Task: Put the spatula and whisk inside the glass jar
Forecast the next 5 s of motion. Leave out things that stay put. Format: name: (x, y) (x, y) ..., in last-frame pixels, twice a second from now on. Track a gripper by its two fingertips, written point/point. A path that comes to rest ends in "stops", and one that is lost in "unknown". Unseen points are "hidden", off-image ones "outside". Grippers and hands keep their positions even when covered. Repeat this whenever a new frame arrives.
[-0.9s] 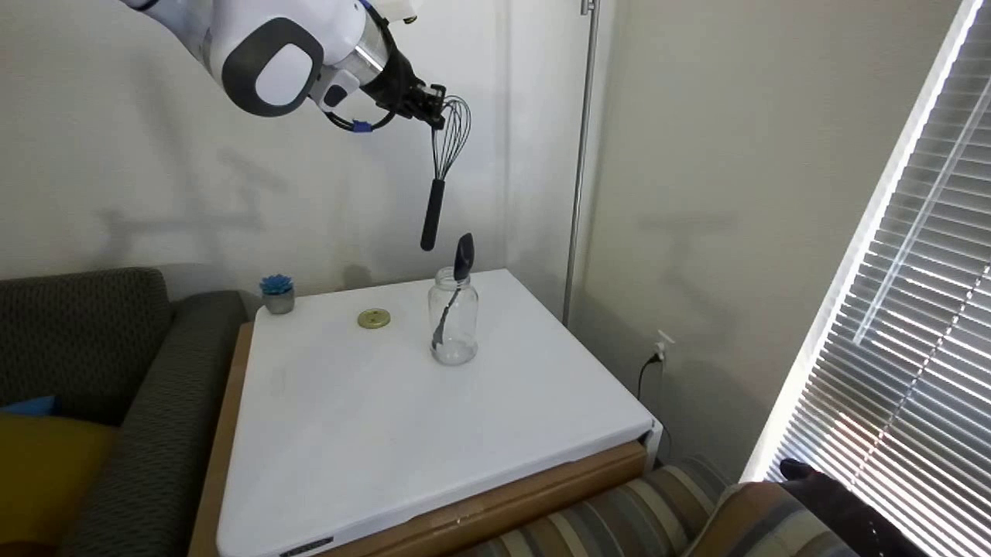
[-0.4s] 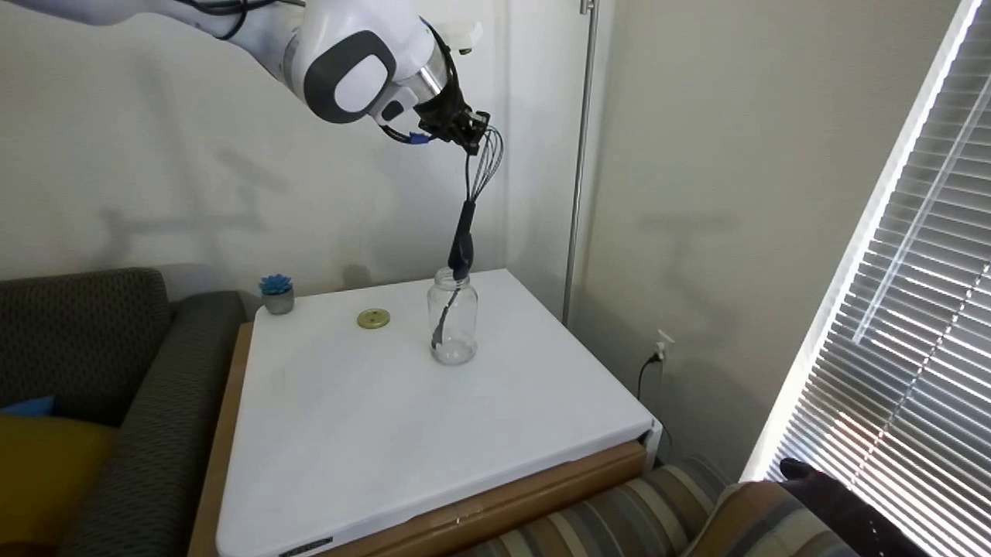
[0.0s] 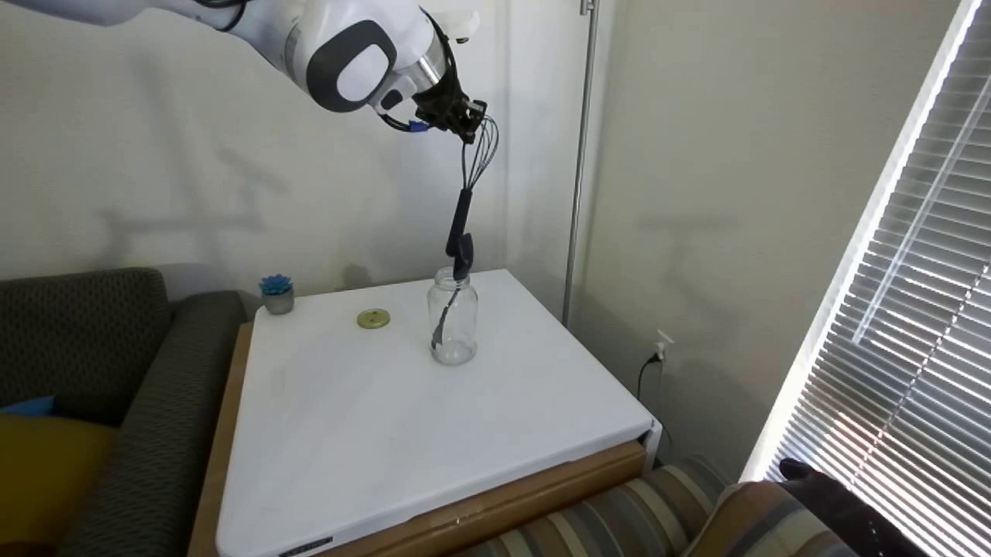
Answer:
wire whisk with black handle: (471, 184) (469, 180) (449, 189) (420, 173) (422, 171) (426, 170) (446, 183) (452, 185) (460, 192) (466, 196) (464, 223)
gripper: (470, 138)/(471, 138) (470, 132)/(471, 132) (452, 142)/(454, 142) (420, 123)/(421, 123) (430, 122)/(431, 122) (420, 120)/(422, 120) (437, 134)/(439, 134) (443, 137)/(445, 137) (450, 144)/(452, 144) (460, 147)/(461, 147) (461, 168)/(463, 168)

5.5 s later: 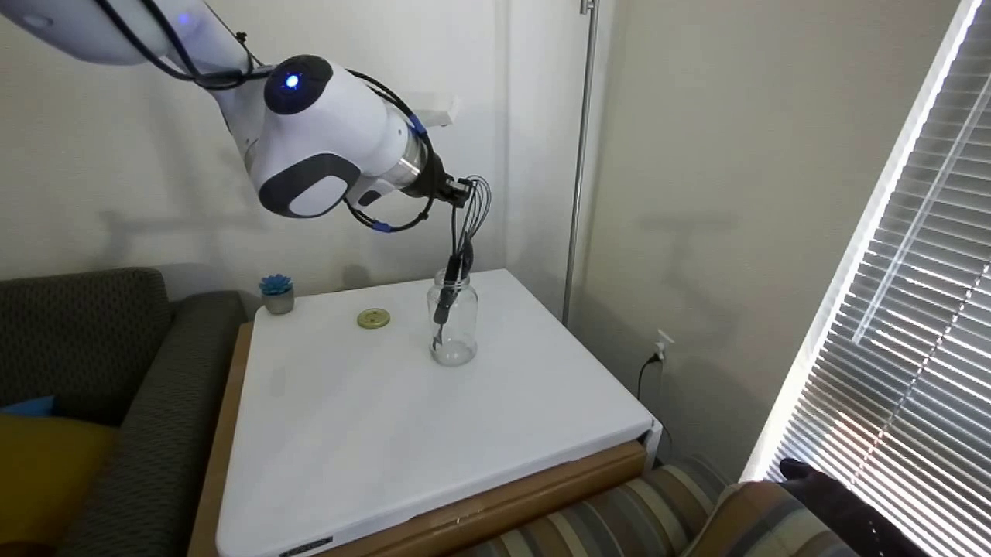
wire whisk with black handle: (461, 249) (460, 265) (453, 269) (459, 269) (461, 280) stops
gripper: (460, 202)/(461, 202) (454, 217)/(456, 217) (434, 233)/(443, 234) (420, 232)/(451, 238) (416, 224)/(456, 231) (422, 199)/(462, 204) (423, 184)/(464, 186) (417, 232)/(456, 239) (410, 257)/(448, 268) (400, 230)/(441, 239) (392, 187)/(436, 192)

